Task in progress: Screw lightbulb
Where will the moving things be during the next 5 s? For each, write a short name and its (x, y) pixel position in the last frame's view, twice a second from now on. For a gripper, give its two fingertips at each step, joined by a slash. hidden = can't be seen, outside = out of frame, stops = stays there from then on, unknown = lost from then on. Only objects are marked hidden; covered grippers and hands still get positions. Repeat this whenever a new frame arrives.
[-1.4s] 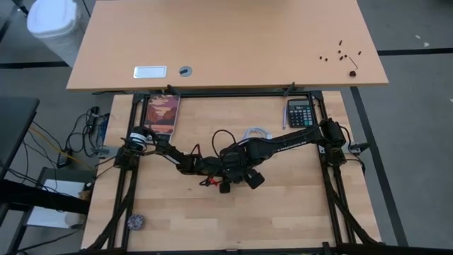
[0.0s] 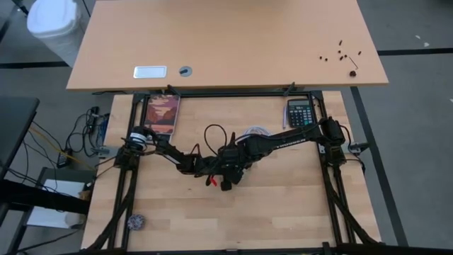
robot's right gripper: (235, 170)/(242, 160) (234, 170)/(237, 156) (233, 169)/(235, 153) (233, 170)/(234, 154) (235, 170)/(236, 154) (256, 172)/(258, 156) (254, 177)/(257, 163) (243, 175)/(247, 161) (240, 175)/(243, 161) (242, 183)/(243, 168) (245, 185)/(248, 170)

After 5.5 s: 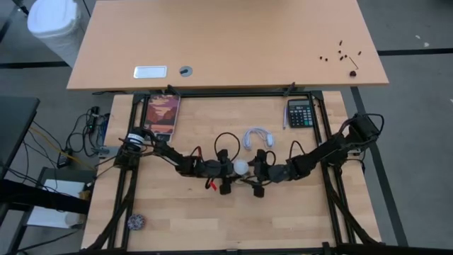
robot's right gripper: (240, 180)/(241, 166) (245, 197)/(245, 182) (243, 178)/(246, 164) (247, 197)/(247, 182) (241, 179)/(243, 165) (247, 198)/(247, 183) (241, 179)/(243, 165) (245, 194)/(245, 179) (243, 179)/(246, 165) (242, 185)/(244, 171) (244, 181)/(248, 167)

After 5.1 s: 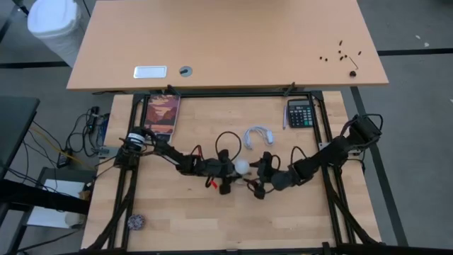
robot's right gripper: (243, 178)/(246, 165) (242, 184)/(244, 170) (243, 178)/(247, 164) (240, 177)/(242, 163) (246, 190)/(247, 175) (242, 174)/(245, 160) (240, 173)/(240, 158) (235, 172)/(236, 158) stops

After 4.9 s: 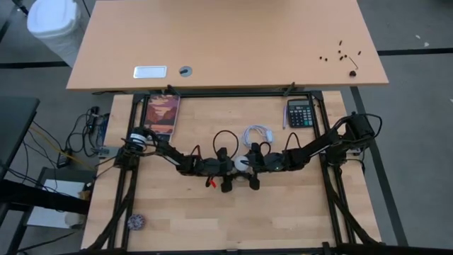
robot's right gripper: (235, 173)/(236, 159) (235, 173)/(236, 159) (235, 173)/(236, 159) (235, 173)/(236, 159) (235, 173)/(236, 159) (235, 173)/(236, 159) (235, 177)/(236, 164) (239, 178)/(241, 165) (241, 174)/(243, 161) (238, 173)/(239, 160) (242, 185)/(242, 171)

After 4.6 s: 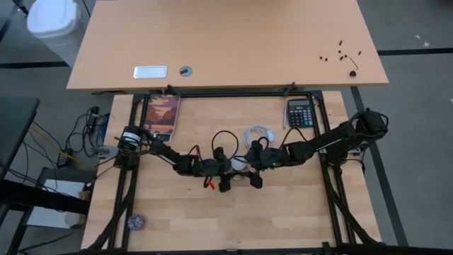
robot's right gripper: (238, 175)/(239, 161) (244, 189)/(243, 175) (244, 180)/(245, 166) (240, 176)/(241, 163) (237, 178)/(237, 165) (244, 194)/(243, 180) (247, 192)/(246, 178) (242, 175)/(243, 161) (243, 184)/(242, 169) (246, 183)/(247, 169) (243, 184)/(242, 170)

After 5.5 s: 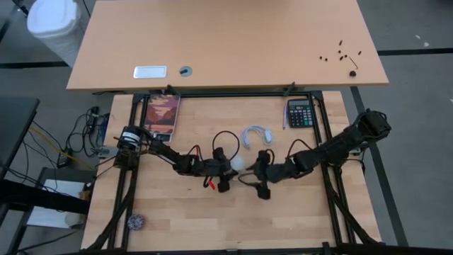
robot's left gripper: (236, 165)/(238, 174) (238, 169)/(239, 177) (237, 165)/(238, 174) (238, 168)/(239, 176) (238, 163)/(239, 177) (228, 165)/(229, 181) (234, 163)/(238, 176) (237, 162)/(240, 172) stops
robot's right gripper: (246, 186)/(247, 171) (241, 181)/(241, 166) (247, 189)/(245, 174) (245, 180)/(246, 166) (246, 181)/(247, 167) (251, 184)/(252, 170) (245, 176)/(248, 163) (242, 176)/(245, 163) (237, 175)/(240, 161) (238, 175)/(241, 161) (234, 175)/(236, 161)

